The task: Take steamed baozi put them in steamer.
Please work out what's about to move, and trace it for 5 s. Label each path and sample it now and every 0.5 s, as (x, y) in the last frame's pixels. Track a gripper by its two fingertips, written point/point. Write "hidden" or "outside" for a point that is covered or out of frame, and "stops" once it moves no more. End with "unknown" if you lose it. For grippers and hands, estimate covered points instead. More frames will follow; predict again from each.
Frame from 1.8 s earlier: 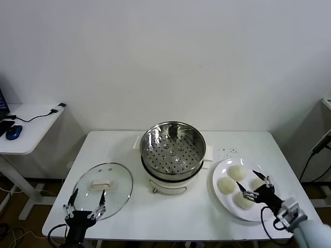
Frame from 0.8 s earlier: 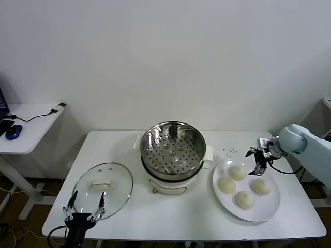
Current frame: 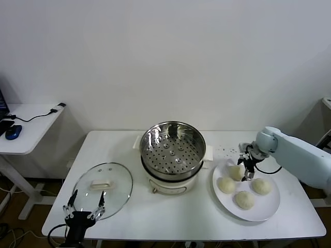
white steamed baozi: (237, 173) (237, 172) (234, 160) (219, 134) (191, 125) (175, 135) (173, 139) stops
robot's right gripper: (238, 167)/(242, 184) (237, 169)/(240, 181) (235, 155)/(239, 167) (208, 121)/(220, 128) (177, 129)/(190, 131) (168, 139)/(180, 140) (164, 140)/(182, 141) (175, 124)/(193, 131) (219, 122)/(227, 141) (240, 157)/(246, 176) (233, 174)/(237, 192)

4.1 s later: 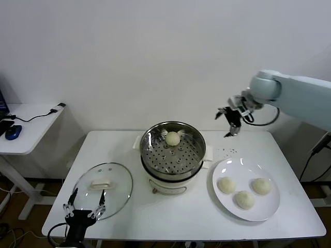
white steamed baozi: (227, 185) (227, 185) (227, 185) (227, 184) (228, 180) (225, 173) (200, 154) (175, 135) (160, 145) (156, 154) (157, 154)
robot's left gripper: (78, 188)/(103, 190) (77, 190)/(103, 191) (77, 193)/(102, 194) (76, 195)/(102, 195) (76, 195)/(102, 196) (77, 194)/(103, 195) (80, 194)/(106, 195) (78, 189)/(104, 190) stops
robot's right gripper: (228, 129)/(235, 148) (239, 162)/(245, 181) (231, 175)/(236, 193) (227, 180)/(231, 198) (228, 180)/(230, 193) (232, 160)/(235, 172) (214, 123)/(216, 136) (173, 126)/(175, 139) (158, 144)/(160, 157) (156, 146)/(159, 163) (174, 135)/(178, 153)

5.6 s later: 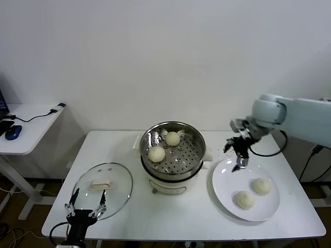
white steamed baozi: (245, 200) (245, 200) (244, 200) (243, 199) (242, 191) (228, 166) (198, 130) (176, 152) (174, 167) stops
robot's left gripper: (79, 189)/(104, 190) (79, 191)/(104, 192) (78, 193)/(104, 194) (79, 193)/(105, 194) (80, 193)/(105, 194) (81, 193)/(106, 195) (81, 193)/(107, 194) (78, 196)/(104, 196) stops
robot's right gripper: (231, 159)/(238, 178) (248, 185)/(256, 206) (244, 191)/(252, 211) (241, 194)/(248, 210) (241, 192)/(247, 205) (228, 153)/(239, 163) (189, 131)/(203, 135) (170, 156)/(184, 156) (167, 172)/(182, 171) (166, 164)/(186, 163) (191, 132)/(208, 145)

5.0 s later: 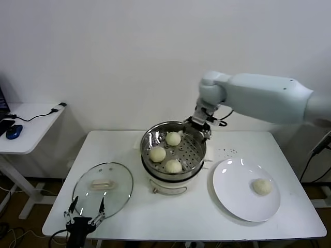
white steamed baozi: (261, 187) (261, 187) (261, 187) (261, 187) (260, 186) (257, 176) (233, 130) (194, 124) (189, 144) (189, 152) (189, 153)
robot's left gripper: (78, 197)/(103, 198) (78, 196)/(103, 198) (79, 197)/(104, 198) (78, 200)/(103, 201) (78, 200)/(103, 201) (79, 201)/(104, 202) (83, 199)/(108, 201) (84, 198)/(109, 200) stops
robot's right gripper: (189, 133)/(206, 145) (238, 143)/(246, 162) (265, 171)/(271, 189) (263, 179)/(269, 198) (261, 183)/(265, 197) (258, 173)/(261, 185) (233, 125)/(235, 137) (193, 121)/(195, 132) (187, 143)/(190, 155) (189, 149)/(193, 161) (190, 141)/(194, 158)

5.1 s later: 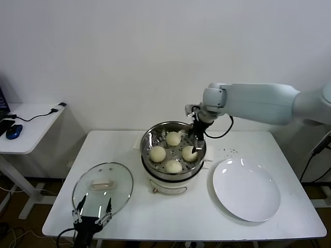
glass lid with white handle: (103, 191) (103, 191) (103, 191) (103, 191) (103, 191) (103, 191) (103, 190) (103, 189) (97, 185) (89, 176) (95, 155)
robot's left gripper: (86, 196)/(110, 198) (85, 194)/(109, 196) (82, 193)/(107, 195) (74, 185)/(99, 192) (83, 180)/(92, 194) (96, 178)/(102, 191) (98, 170)/(102, 182) (97, 166)/(101, 176) (98, 169)/(99, 171) (84, 159)/(85, 160) (88, 134)/(89, 135)
robot's right gripper: (190, 137)/(194, 154) (193, 121)/(191, 139) (202, 114)/(190, 129) (222, 124)/(206, 133) (248, 148)/(229, 152) (259, 157)/(240, 160) (263, 161)/(243, 164) (262, 164)/(242, 167) (263, 165)/(244, 169) (264, 164)/(245, 167) (263, 160)/(244, 164)

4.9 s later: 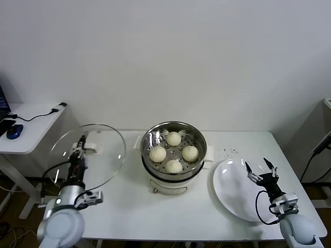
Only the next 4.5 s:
glass lid with white handle: (87, 158) (127, 143) (149, 144) (172, 144) (173, 146) stops
robot's left gripper: (82, 137)/(83, 139) (121, 122)/(122, 123) (160, 119)/(160, 121) (171, 124)/(171, 125) (173, 128)/(173, 129) (173, 129)/(173, 130) (172, 126)/(173, 135) (165, 124)/(168, 140) (127, 130)/(140, 144) (94, 150)/(117, 157)
robot's right gripper: (263, 160)/(244, 164) (266, 157)/(247, 161) (270, 156)/(251, 159) (270, 156)/(251, 159) (270, 155)/(251, 159) (270, 156)/(251, 159) (271, 156)/(252, 159) (273, 156)/(254, 159) (273, 156)/(253, 159) (269, 157)/(250, 160)

